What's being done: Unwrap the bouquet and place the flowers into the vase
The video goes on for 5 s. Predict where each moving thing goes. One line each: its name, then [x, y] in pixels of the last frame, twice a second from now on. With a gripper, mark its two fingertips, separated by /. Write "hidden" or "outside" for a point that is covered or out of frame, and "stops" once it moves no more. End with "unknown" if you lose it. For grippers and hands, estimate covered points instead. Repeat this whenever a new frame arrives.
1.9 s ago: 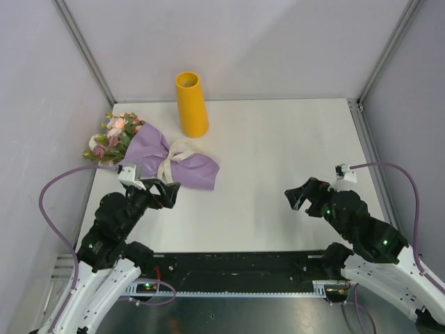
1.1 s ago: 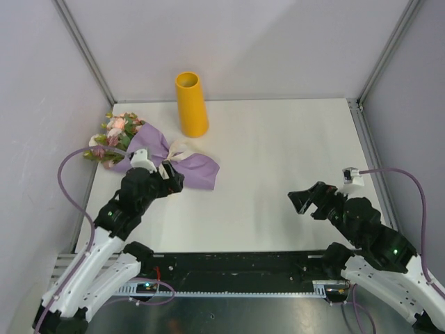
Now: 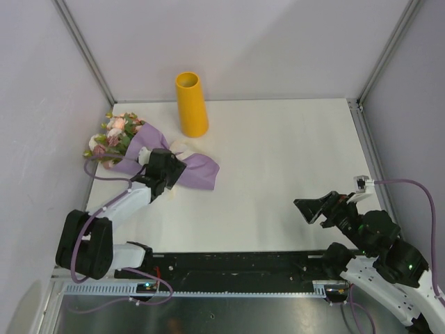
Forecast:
pink flower bunch: [132, 144] [136, 147] [150, 155] [158, 157] stops
purple and pink wrapping paper: [167, 158] [171, 162] [184, 172] [196, 177] [200, 180] stops
cream ribbon: [175, 159] [182, 163] [197, 172] [201, 180] [203, 183] [203, 183] [203, 183] [201, 184] [200, 185] stops
robot's left gripper: [176, 176]/[184, 164] [187, 178]/[188, 177] [207, 193]/[207, 193] [196, 183]/[208, 177] [164, 181]/[177, 172] [160, 189]/[174, 179] [159, 190]/[173, 180] [163, 192]/[177, 179] [168, 193]/[178, 183] [175, 190]/[175, 190] [174, 190]/[174, 190]
robot's right gripper: [295, 199]/[312, 200] [298, 200]/[314, 202] [293, 199]/[309, 201] [260, 181]/[277, 184] [229, 171]/[243, 175] [212, 167]/[226, 173] [215, 169]/[216, 169] [211, 167]/[211, 167] [204, 166]/[204, 166] [204, 168]/[204, 168] [213, 159]/[213, 159]

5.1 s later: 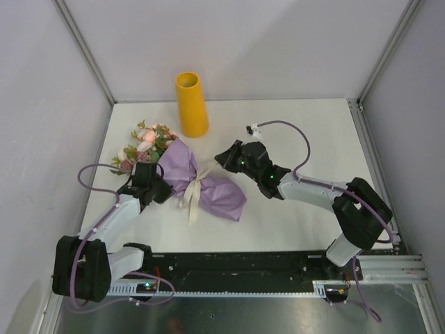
cream ribbon: [197, 187] [199, 189] [198, 189] [197, 190] [196, 192] [198, 192] [204, 189] [212, 185] [227, 179] [234, 175] [227, 182]
robot's right gripper: [217, 156]/[217, 156] [241, 142]/[241, 142] [207, 176]/[222, 175] [205, 189]/[217, 183] [212, 190]/[213, 188] [219, 180]/[219, 180] [242, 169]/[242, 169] [285, 149]/[285, 149] [323, 137]/[323, 137] [339, 123]/[339, 123] [289, 137]/[298, 140]

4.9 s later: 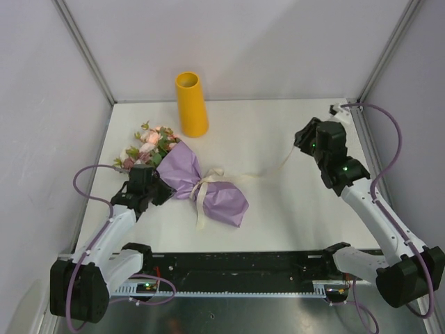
cream ribbon: [227, 182] [232, 182] [233, 183] [234, 183] [235, 183] [235, 180] [230, 176] [228, 171] [225, 178] [221, 186] [220, 190]
robot's left gripper: [172, 193]/[175, 191] [166, 184]/[177, 177] [164, 193]/[175, 185] [164, 200]/[174, 191] [167, 198]/[176, 188] [171, 199]/[180, 190] [172, 201]/[180, 191] [172, 200]/[180, 191] [167, 181]/[176, 171] [145, 176]/[159, 167] [149, 185]/[163, 176]
robot's right gripper: [297, 134]/[305, 137] [225, 177]/[238, 177] [196, 191]/[208, 192] [197, 189]/[209, 190] [203, 190]/[210, 191] [210, 174]/[210, 174] [223, 151]/[223, 151] [236, 120]/[236, 120] [188, 164]/[188, 164] [173, 204]/[173, 204] [186, 207]/[194, 205]

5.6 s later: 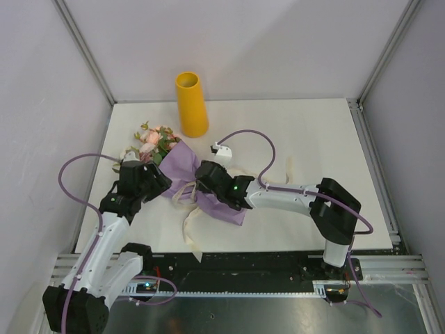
cream ribbon: [220, 195] [220, 195] [220, 195] [220, 195] [220, 195] [220, 194] [221, 193] [220, 192] [218, 186] [221, 177] [237, 163]
robot's left gripper: [156, 189]/[170, 181] [163, 193]/[174, 185] [166, 194]/[176, 187] [168, 195]/[176, 188] [171, 194]/[175, 191] [172, 191]/[172, 191] [170, 190]/[170, 190] [167, 190]/[167, 190] [166, 191]/[166, 191] stops
robot's right gripper: [197, 180]/[205, 180] [195, 183]/[202, 184] [195, 183]/[201, 184] [196, 183]/[201, 184] [197, 183]/[197, 183] [198, 179]/[198, 179] [197, 181]/[197, 181] [201, 179]/[201, 179] [205, 177]/[205, 177] [223, 160]/[223, 160] [270, 126]/[270, 126]

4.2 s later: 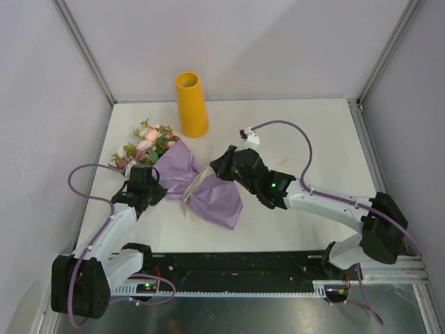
cream ribbon: [217, 184] [225, 171] [252, 157] [286, 144] [322, 123] [344, 94] [341, 97] [325, 120] [321, 129] [325, 129] [325, 129]
robot's left gripper: [164, 192]/[164, 192] [164, 193]/[164, 193] [163, 191]/[163, 191] [158, 177]/[162, 174] [157, 179]/[167, 175] [152, 182]/[172, 175] [153, 183]/[173, 175] [153, 182]/[174, 175] [150, 183]/[171, 175] [155, 186]/[173, 177] [156, 188]/[172, 178]
robot's right gripper: [212, 163]/[212, 163] [239, 145]/[239, 145] [293, 119]/[293, 119] [349, 91]/[349, 91] [377, 44]/[377, 44] outside [371, 28]/[371, 28] [333, 110]/[336, 113] [316, 122]/[329, 133] [254, 167]/[266, 169] [235, 179]/[247, 179]

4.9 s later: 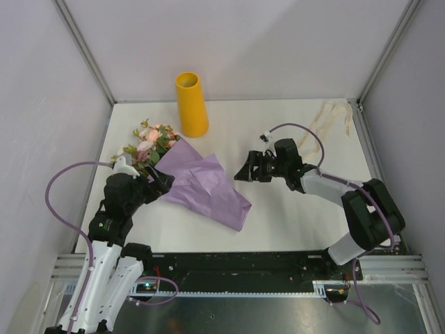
pink flower bunch: [161, 157] [161, 157] [161, 157] [165, 154] [169, 151] stops
purple and pink wrapping paper: [202, 184] [201, 185] [200, 186] [204, 177] [208, 168] [209, 170] [209, 178] [209, 186] [209, 193] [209, 195] [209, 197]
robot's left gripper: [155, 187]/[173, 177] [160, 202]/[174, 189] [159, 203]/[172, 188] [161, 202]/[174, 188] [164, 185]/[177, 172] [161, 170]/[177, 160] [151, 175]/[171, 170] [157, 183]/[177, 177] [155, 189]/[174, 178] [152, 198]/[169, 184] [142, 191]/[162, 179]
robot's right gripper: [235, 177]/[247, 177] [234, 189]/[245, 189] [232, 195]/[238, 195] [241, 181]/[241, 181] [248, 166]/[248, 166] [247, 161]/[253, 163] [240, 174]/[247, 173] [229, 200]/[236, 197] [228, 231]/[235, 227] [223, 207]/[235, 200] [216, 185]/[233, 171]

